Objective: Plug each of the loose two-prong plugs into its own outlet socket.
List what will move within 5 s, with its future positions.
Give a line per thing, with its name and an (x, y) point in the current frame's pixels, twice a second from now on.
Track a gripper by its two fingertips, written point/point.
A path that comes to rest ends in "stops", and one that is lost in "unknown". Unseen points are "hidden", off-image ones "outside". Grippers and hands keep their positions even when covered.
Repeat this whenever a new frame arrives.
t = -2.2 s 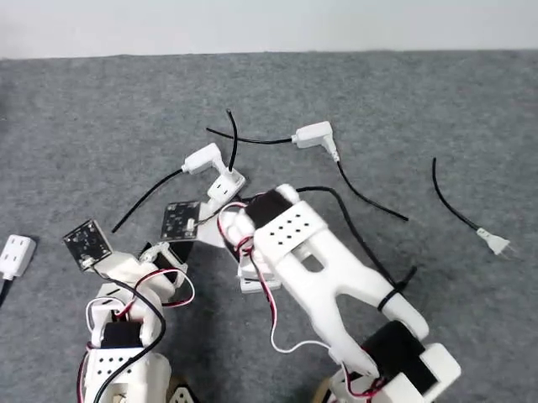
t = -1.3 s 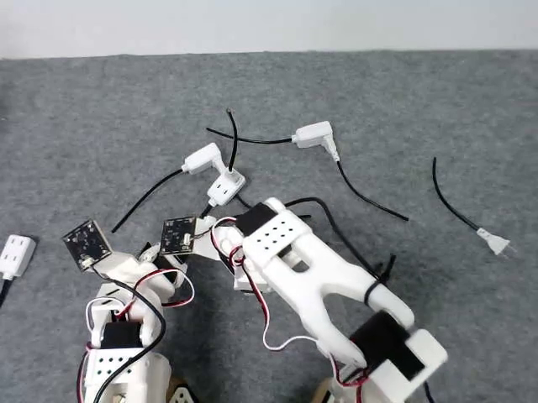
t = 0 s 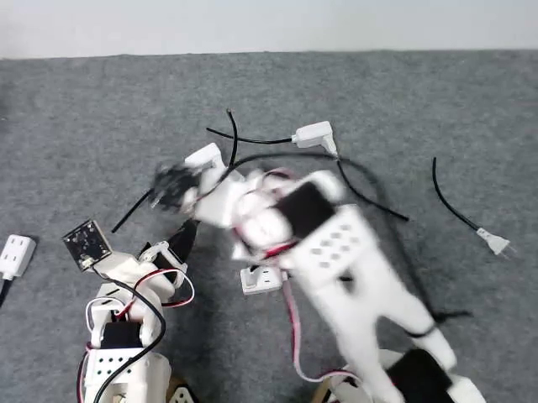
white outlet socket with cord: (263, 279) (263, 279) (263, 279) (263, 279) (264, 273) (265, 264) (240, 237) (178, 187) (142, 161) (142, 165) (143, 168)
white two-prong plug with cord: (251, 274) (251, 274) (251, 274) hidden hidden (266, 284) (266, 281) hidden hidden hidden (130, 180)
white outlet socket with cord: (224, 188) (224, 188) (224, 188) (224, 188) (224, 188) (224, 188) (224, 188) hidden (211, 178) (212, 179) (214, 181)
white two-prong plug with cord: (231, 170) (231, 170) (231, 170) (231, 170) (231, 170) (231, 170) (231, 170) (215, 164) (191, 156) (192, 158) (194, 160)
left gripper: (198, 222)/(190, 218) (209, 259)/(177, 237) (245, 288)/(206, 250) (267, 298)/(233, 253) (268, 291)/(243, 252) (269, 278)/(254, 252) (245, 248)/(232, 229) (186, 195)/(168, 181) (137, 162)/(113, 152) (105, 150)/(68, 141) outside
right gripper: (240, 250)/(256, 222) (354, 230)/(385, 212) (390, 240)/(425, 230) (382, 253)/(415, 246) (380, 254)/(413, 246) (377, 256)/(410, 247) (375, 256)/(410, 245) (374, 257)/(412, 242) stops

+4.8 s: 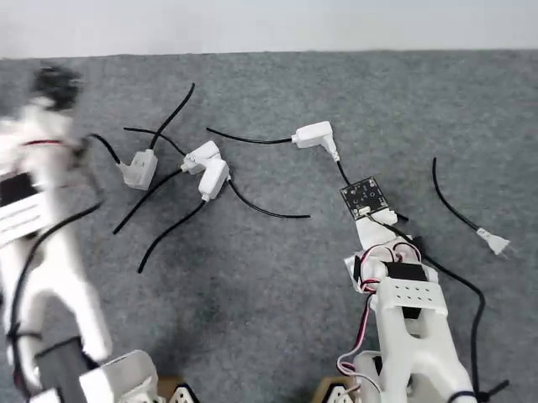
white two-prong plug with cord: (124, 169) (144, 186) (160, 186) stops
white outlet socket with cord: hidden (16, 257) (16, 257) (16, 257) hidden hidden hidden hidden hidden hidden (118, 248)
left gripper: (87, 143)/(40, 134) outside (28, 278)/(0, 262) (36, 269)/(0, 264) (36, 266)/(0, 262) (37, 262)/(0, 260) (32, 257)/(0, 257) (20, 249)/(0, 253) (15, 239)/(0, 243) (43, 223)/(27, 213) (157, 246)/(144, 228)
right gripper: (374, 257)/(412, 242) (374, 259)/(414, 242) (374, 259)/(414, 242) (374, 259)/(413, 242) (372, 260)/(412, 241) (371, 261)/(411, 241) (370, 261)/(410, 241) (369, 261)/(409, 240) (367, 261)/(408, 240) (370, 261)/(410, 242) (382, 262)/(422, 250)

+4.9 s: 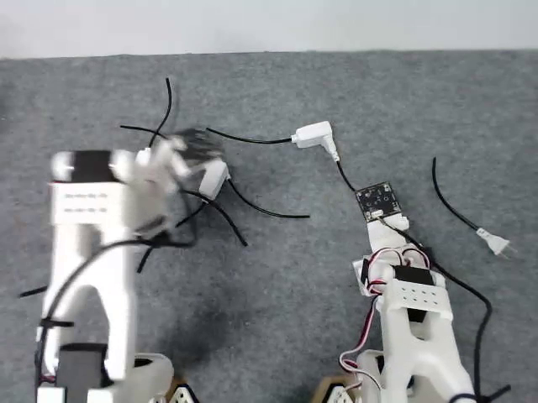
white outlet socket with cord: (118, 248) hidden hidden hidden hidden (274, 300) stops
white two-prong plug with cord: (483, 233) (483, 233) (483, 233) (483, 233) (483, 233) (483, 233) (483, 232) (484, 231) (484, 229) (478, 231) (442, 242)
left gripper: (147, 241)/(134, 224) (195, 266)/(183, 245) (242, 291)/(231, 265) (290, 316)/(279, 285) (278, 302)/(252, 262) (210, 259)/(167, 234) (207, 272)/(164, 248) (209, 271)/(166, 248) stops
right gripper: (380, 262)/(420, 249) (389, 262)/(430, 252) (398, 262)/(440, 256) (407, 262)/(450, 259) (407, 261)/(450, 258) (422, 251)/(464, 245) (472, 229)/(513, 209) (475, 232)/(508, 216) (479, 235)/(503, 222) (475, 240)/(491, 230) (440, 251)/(455, 245)

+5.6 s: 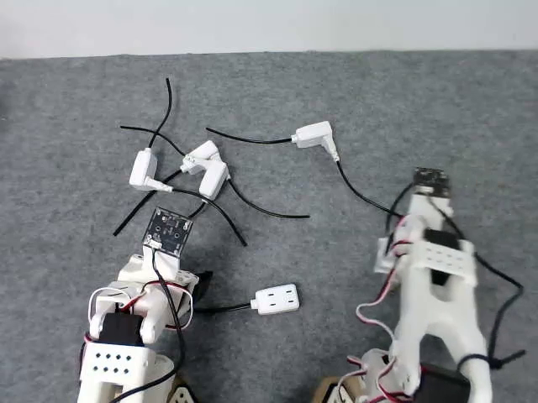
white two-prong plug with cord: (398, 255) (381, 258) (363, 261) (356, 261) (354, 265) (335, 270) (320, 274) (329, 270) (356, 255) (345, 261) (345, 261)
right gripper: (397, 265)/(412, 264) (379, 269)/(393, 264) (361, 272)/(374, 265) (353, 273)/(366, 264) (351, 277)/(364, 268) (333, 282)/(345, 273) (321, 286)/(332, 276) (336, 284)/(354, 272) (393, 271)/(424, 268) (387, 277)/(417, 272) (357, 283)/(381, 265)

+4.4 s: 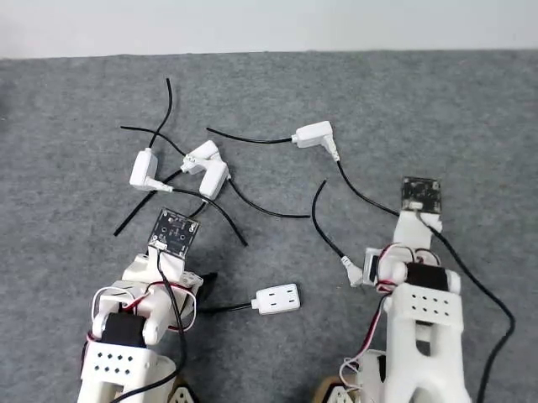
white two-prong plug with cord: (345, 261) (345, 261) (345, 261) (346, 261) hidden hidden hidden hidden (386, 238) stops
right gripper: (393, 275)/(424, 274) (363, 281)/(388, 267) (347, 282)/(368, 263) (345, 277)/(361, 263) (383, 253)/(397, 249) (402, 235)/(415, 240) (393, 230)/(403, 241) (396, 226)/(411, 231) (399, 222)/(420, 221) (398, 242)/(416, 228) (392, 258)/(399, 233)

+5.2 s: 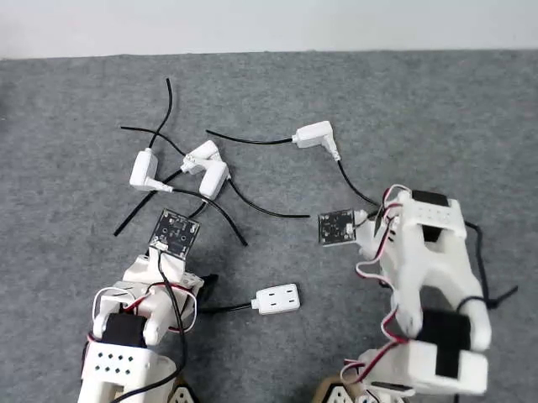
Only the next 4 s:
white two-prong plug with cord: (386, 238) (383, 237) (380, 235) (378, 232) (375, 230) (371, 226) (367, 233) (361, 269) (361, 266)
right gripper: (389, 259)/(392, 231) (385, 254)/(383, 229) (381, 250)/(375, 226) (375, 246)/(367, 226) (365, 246)/(360, 229) (355, 242)/(356, 225) (348, 246)/(353, 229) (347, 280)/(349, 264) (347, 277)/(348, 261)

